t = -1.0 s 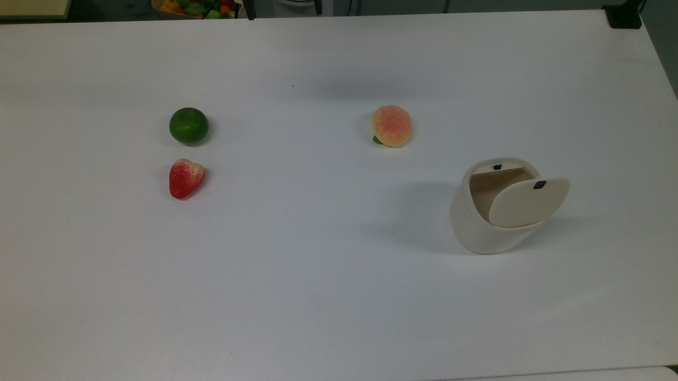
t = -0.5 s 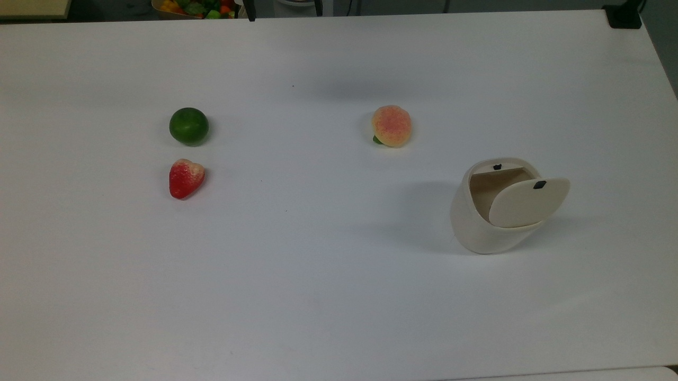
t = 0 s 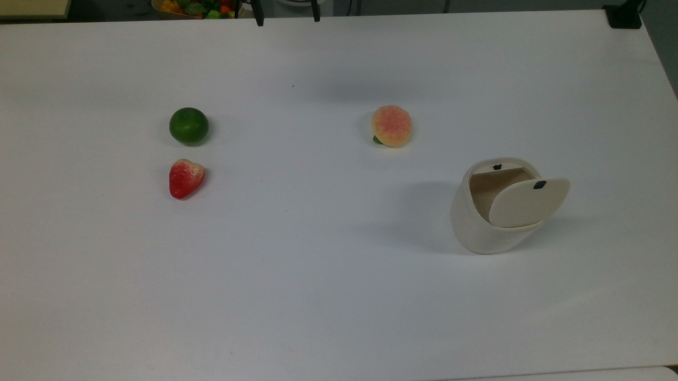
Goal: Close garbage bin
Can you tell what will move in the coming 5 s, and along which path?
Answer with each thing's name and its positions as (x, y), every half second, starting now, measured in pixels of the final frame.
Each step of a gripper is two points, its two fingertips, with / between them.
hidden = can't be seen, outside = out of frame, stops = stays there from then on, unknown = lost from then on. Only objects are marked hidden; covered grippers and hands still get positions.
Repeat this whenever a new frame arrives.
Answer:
white garbage bin lid: (529, 202) (529, 202) (529, 202) (529, 202) (529, 202) (529, 202) (529, 202) (529, 202) (529, 202) (525, 197) (518, 192)
gripper: (263, 23)/(314, 19) (289, 27)/(291, 27) (310, 46)/(310, 46) (373, 77)/(373, 77) (435, 119)/(436, 119) (481, 167)/(482, 166) (530, 185)/(531, 185) (541, 196)/(542, 196) (537, 202)/(537, 202) (541, 195)/(542, 195) (519, 184)/(520, 184)

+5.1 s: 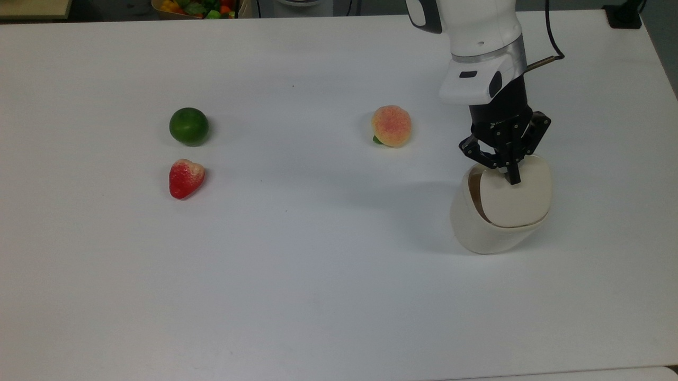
gripper: (516, 183)/(516, 183) (511, 178)/(512, 178) (511, 174)/(512, 173) (509, 174)/(509, 173) (508, 174)/(508, 173) (507, 174)/(508, 173) (495, 164)/(495, 163) (463, 86)/(464, 86) (383, 1)/(385, 1) outside (248, 1)/outside

